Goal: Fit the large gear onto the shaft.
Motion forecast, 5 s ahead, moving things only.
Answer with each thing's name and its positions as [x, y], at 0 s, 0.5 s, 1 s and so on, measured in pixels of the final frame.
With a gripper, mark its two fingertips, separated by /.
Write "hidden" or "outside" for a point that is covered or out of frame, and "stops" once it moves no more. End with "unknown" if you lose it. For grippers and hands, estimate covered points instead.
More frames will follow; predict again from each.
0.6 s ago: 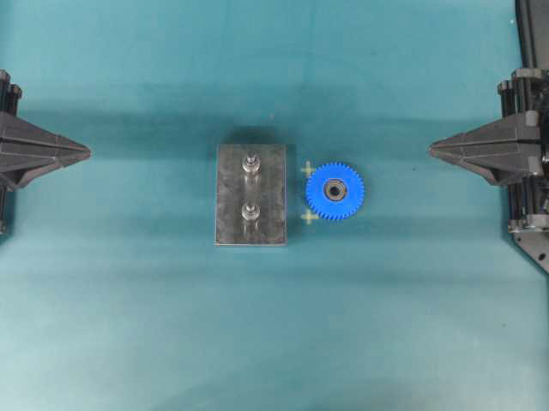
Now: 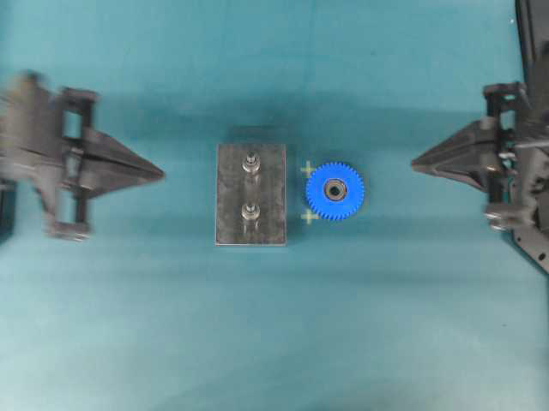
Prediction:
large blue gear: [335, 191] [335, 191] [335, 191] [335, 191] [335, 191] [330, 187] [291, 168] [258, 157] [251, 153] stops
robot's left gripper: [163, 175]/[163, 177] [179, 186]/[179, 188] [180, 186]/[180, 188] [181, 187]/[181, 189] [185, 189]/[185, 191] [185, 189]/[185, 191] [185, 195]/[185, 197] [184, 203]/[184, 205] stops
robot's right gripper: [420, 165]/[420, 164] [373, 153]/[373, 152] [343, 186]/[353, 139] [335, 191]/[345, 145] [335, 194]/[344, 150] [337, 184]/[342, 161] [292, 155]/[298, 129] [250, 147]/[256, 121] stops

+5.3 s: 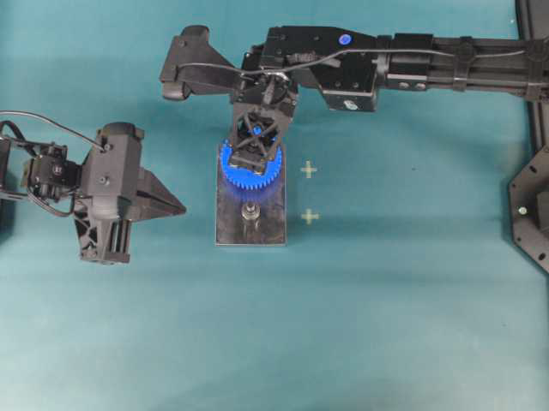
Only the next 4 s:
robot's left gripper: [184, 209]/[183, 211] [184, 210]/[183, 212] [174, 209]/[174, 211] [151, 196]/[151, 198] [134, 194]/[134, 196] [96, 186]/[96, 188] [77, 185]/[77, 187] [70, 189]/[70, 191] [65, 195]/[65, 197]
robot's right gripper: [251, 151]/[261, 117] [256, 148]/[266, 113] [306, 153]/[314, 114] [344, 174]/[348, 133] [387, 195]/[386, 153] [430, 202]/[428, 164] [451, 205]/[449, 171] [451, 209]/[450, 175] [455, 214]/[454, 182]

